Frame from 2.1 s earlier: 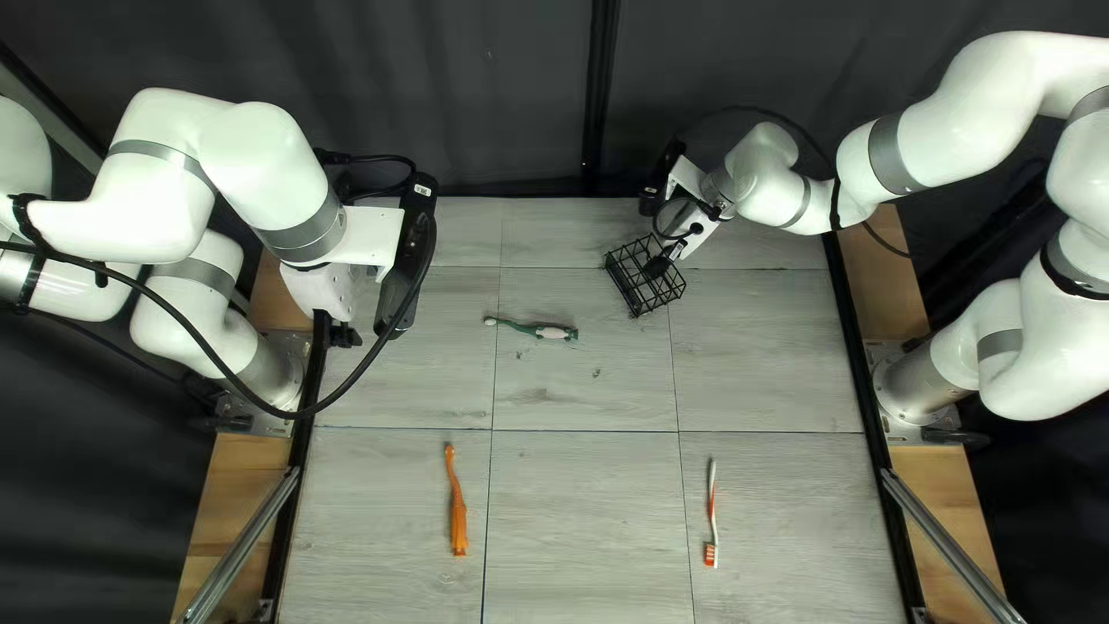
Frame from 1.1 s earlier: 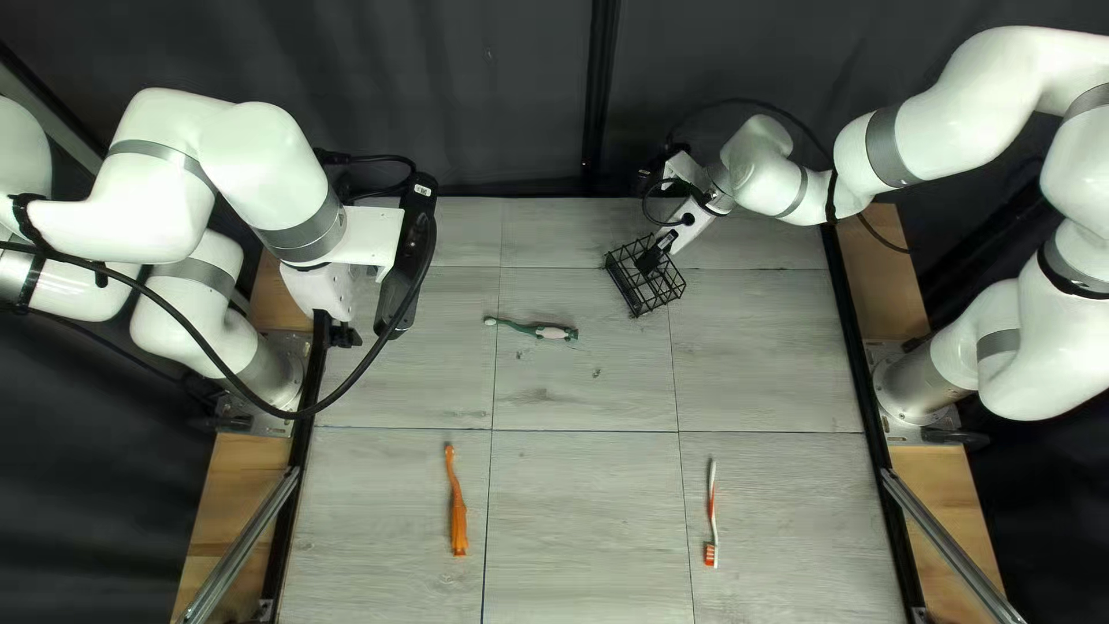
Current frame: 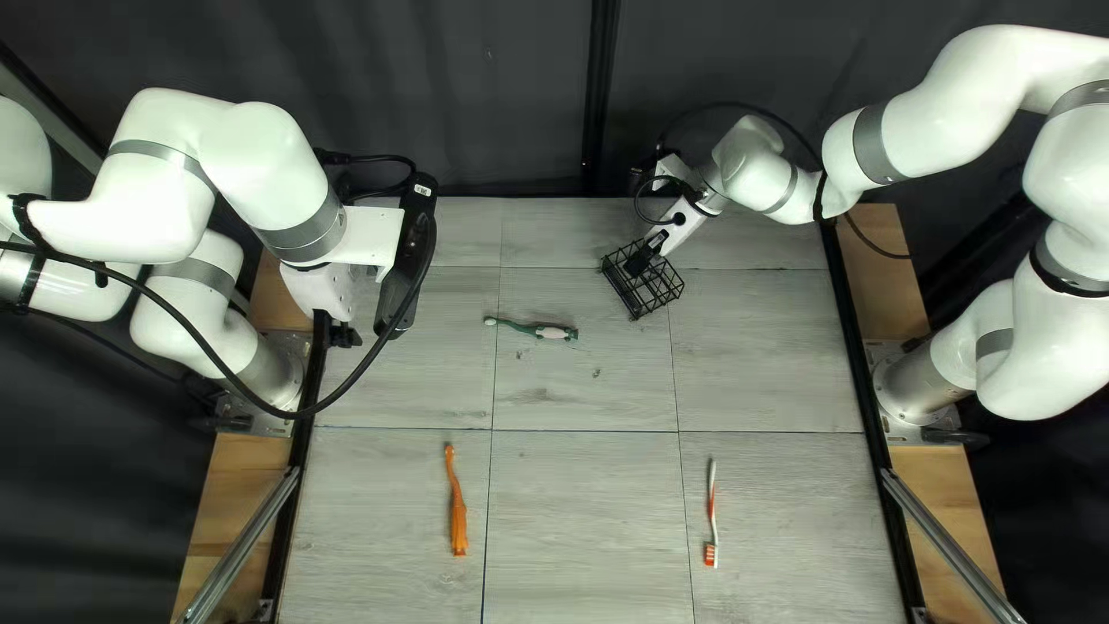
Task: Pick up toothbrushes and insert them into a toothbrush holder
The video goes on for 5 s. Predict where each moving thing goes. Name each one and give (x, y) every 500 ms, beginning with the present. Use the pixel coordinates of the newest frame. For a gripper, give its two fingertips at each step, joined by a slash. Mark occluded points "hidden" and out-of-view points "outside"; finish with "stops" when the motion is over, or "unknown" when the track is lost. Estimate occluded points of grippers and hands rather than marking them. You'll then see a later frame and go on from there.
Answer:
black wire toothbrush holder: (641, 279) (640, 280) (639, 281) (636, 283) (628, 283) (619, 289) (605, 293) stops
robot's right gripper: (634, 271)/(656, 255) (634, 273)/(655, 257) (629, 275)/(649, 260) (627, 276)/(647, 260) (612, 282)/(636, 261) (599, 290)/(625, 265) (590, 297)/(615, 269) (594, 302)/(619, 268) (638, 323)/(665, 276) (712, 357)/(696, 294) (736, 365)/(703, 307)

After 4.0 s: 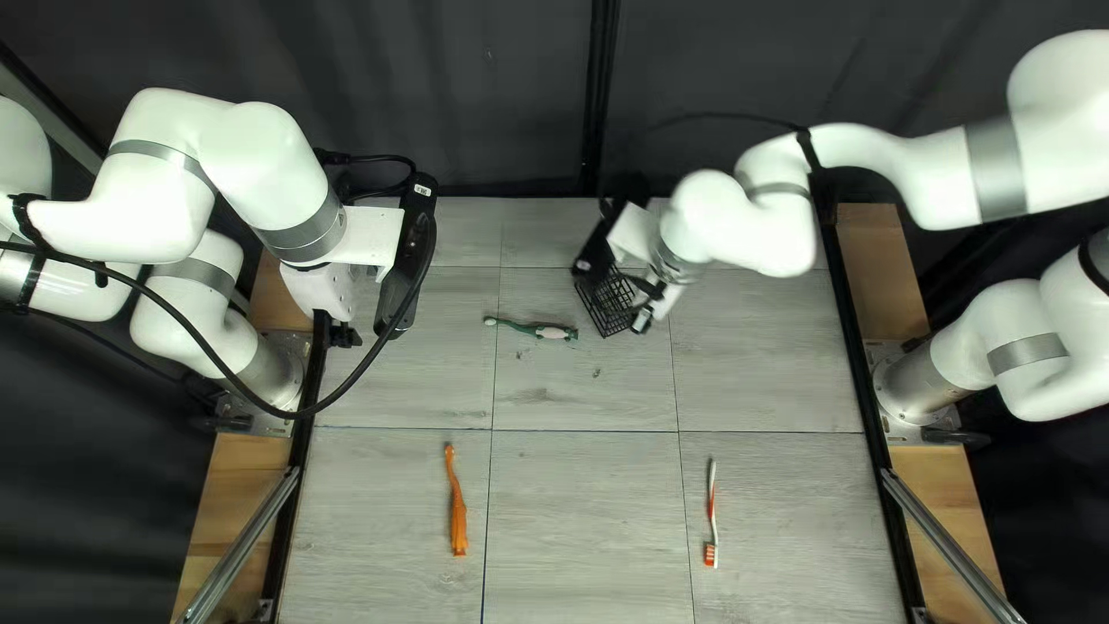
black wire toothbrush holder: (607, 291) (607, 291) (607, 291) (607, 291) (607, 291) (607, 291) (607, 291) (607, 291) (603, 291) (618, 299) (645, 312)
robot's right gripper: (638, 323)/(665, 276) (710, 356)/(695, 294) (735, 365)/(703, 306) (735, 336)/(678, 308) (722, 326)/(667, 344) (689, 316)/(638, 341) (657, 303)/(609, 330) (649, 303)/(605, 332) (616, 311)/(616, 311) (619, 313)/(619, 313) (671, 337)/(671, 337)

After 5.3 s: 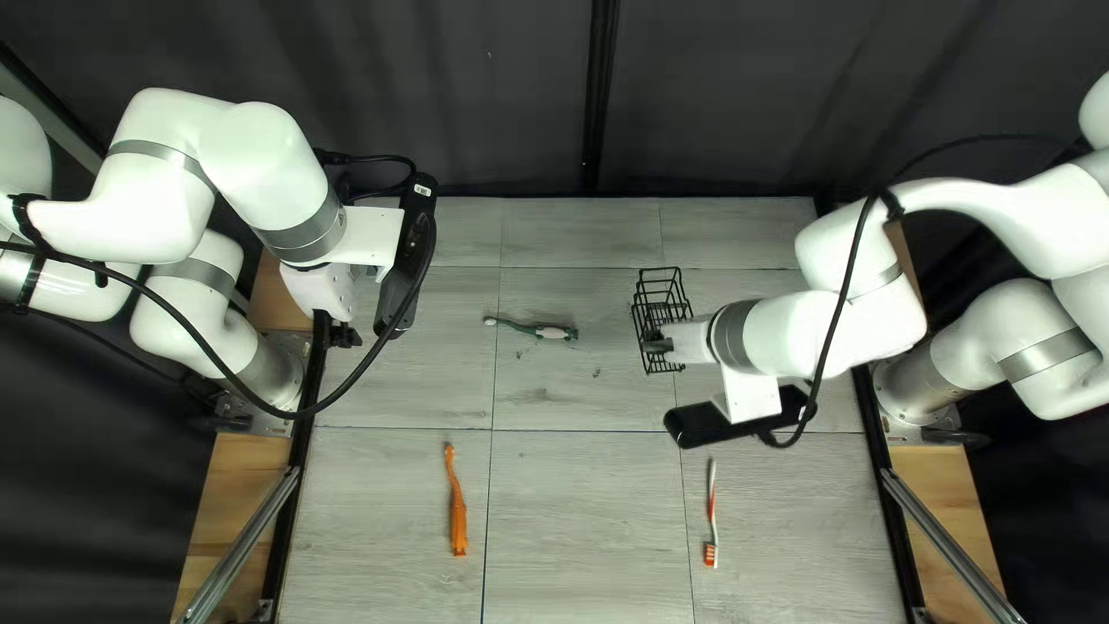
black wire toothbrush holder: (662, 321) (687, 449) (665, 496) (637, 501) (633, 506) (630, 511) (630, 513) stops
robot's right gripper: (671, 339)/(671, 339) (696, 470)/(696, 470) (672, 535)/(672, 535) (636, 535)/(636, 535) (632, 548)/(632, 548) (631, 549)/(631, 549) (631, 551)/(631, 551) (664, 554)/(605, 560) (667, 557)/(603, 564) (685, 532)/(618, 516) (683, 506)/(624, 474)

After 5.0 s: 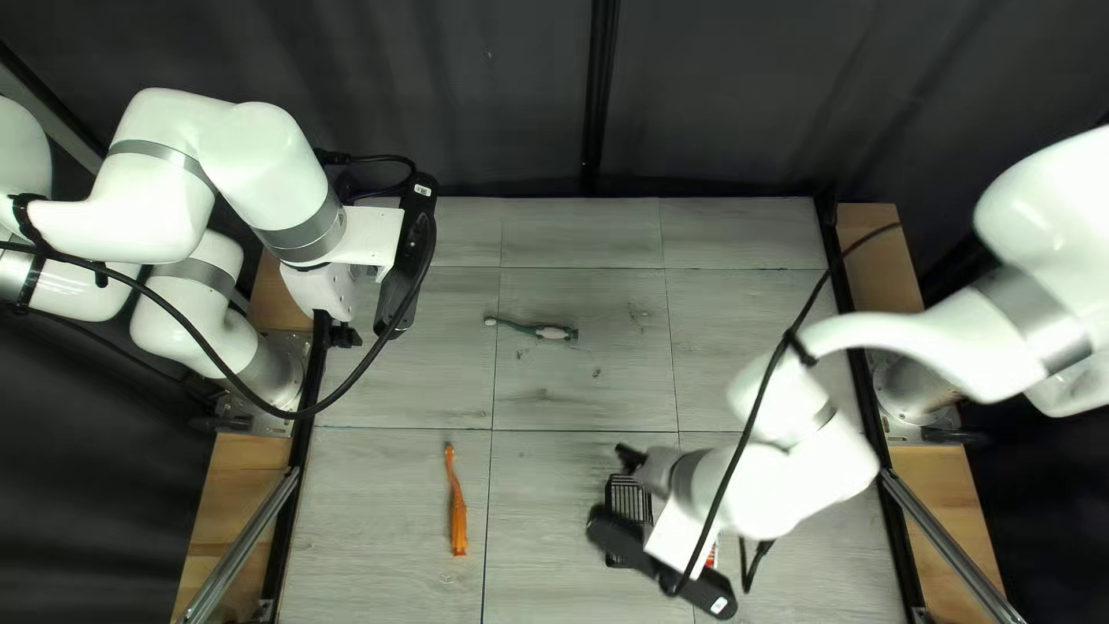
robot's right gripper: (686, 504)/(628, 468) (738, 517)/(680, 478) (761, 520)/(701, 495) (749, 509)/(691, 488) (747, 490)/(690, 471) (742, 483)/(694, 466) (750, 488)/(699, 471) (749, 493)/(702, 480) (738, 490)/(712, 483) (745, 489)/(692, 477) (718, 481)/(718, 481)

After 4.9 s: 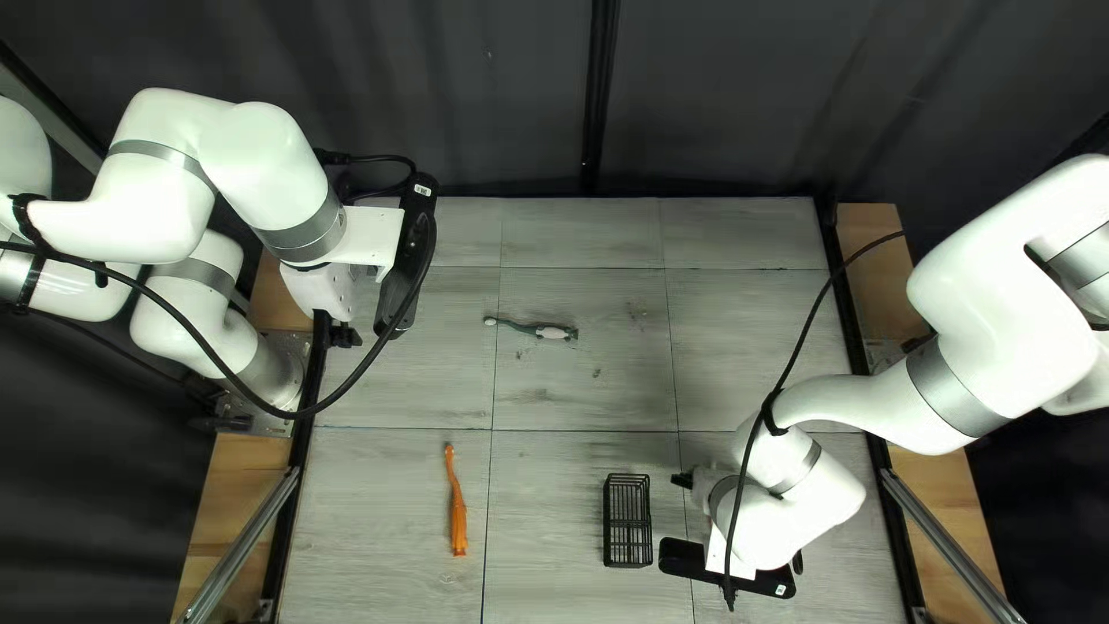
white and orange toothbrush: (712, 513) (712, 512) (696, 482) (677, 446) (670, 410) (682, 365) (693, 338) (705, 337) (714, 331) stops
robot's left gripper: (364, 271)/(349, 338) (364, 271)/(349, 338) (364, 271)/(349, 338) (364, 271)/(349, 338) (364, 271)/(349, 338) (364, 271)/(349, 338) (364, 271)/(349, 338) (364, 271)/(349, 338) (364, 271)/(349, 338) (379, 273)/(366, 339) (449, 311)/(406, 368)
robot's right gripper: (719, 483)/(716, 482) (719, 480)/(719, 480) (721, 457)/(721, 457) (690, 413)/(690, 413) (681, 381)/(681, 381) (705, 354)/(705, 354) (709, 335)/(709, 335) (725, 337)/(725, 337) (733, 330)/(733, 330) stops

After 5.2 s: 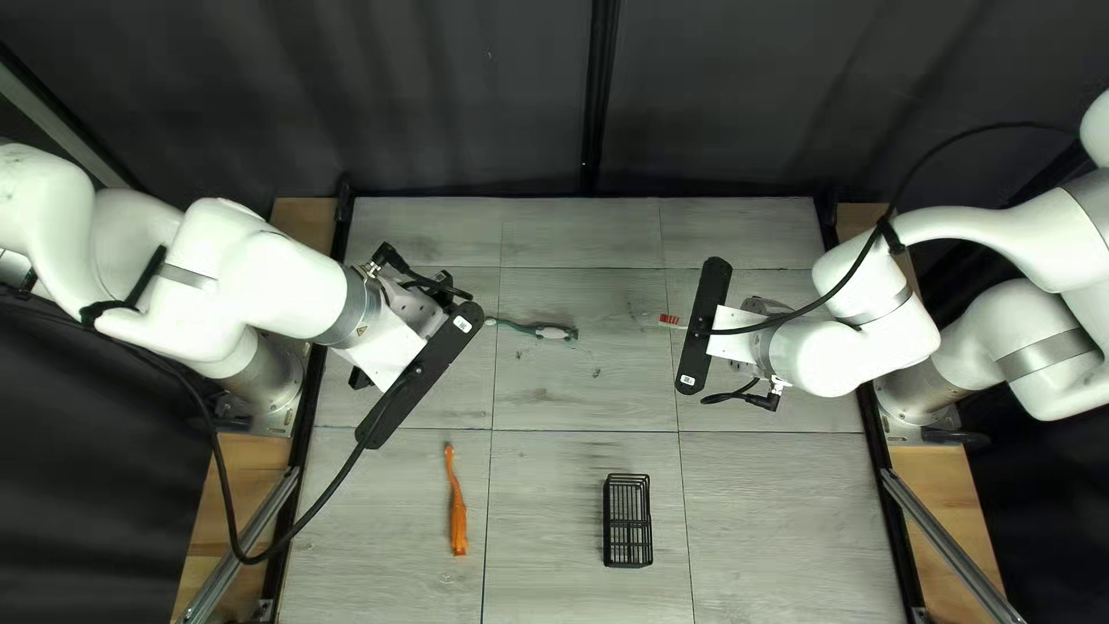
white and orange toothbrush: (710, 329) (704, 376) (705, 383) (706, 374) (704, 362) (697, 362) stops
robot's left gripper: (452, 315)/(408, 369) (452, 316)/(408, 370) (452, 316)/(408, 370) (452, 316)/(408, 370) (452, 316)/(408, 370) (452, 316)/(408, 370) (495, 320)/(449, 368) (572, 335)/(520, 367) (597, 341)/(549, 375) (630, 369)/(581, 388) (653, 351)/(604, 367)
robot's right gripper: (732, 329)/(732, 329) (726, 369)/(726, 369) (729, 377)/(729, 377) (729, 368)/(729, 368) (721, 362)/(721, 362) stops

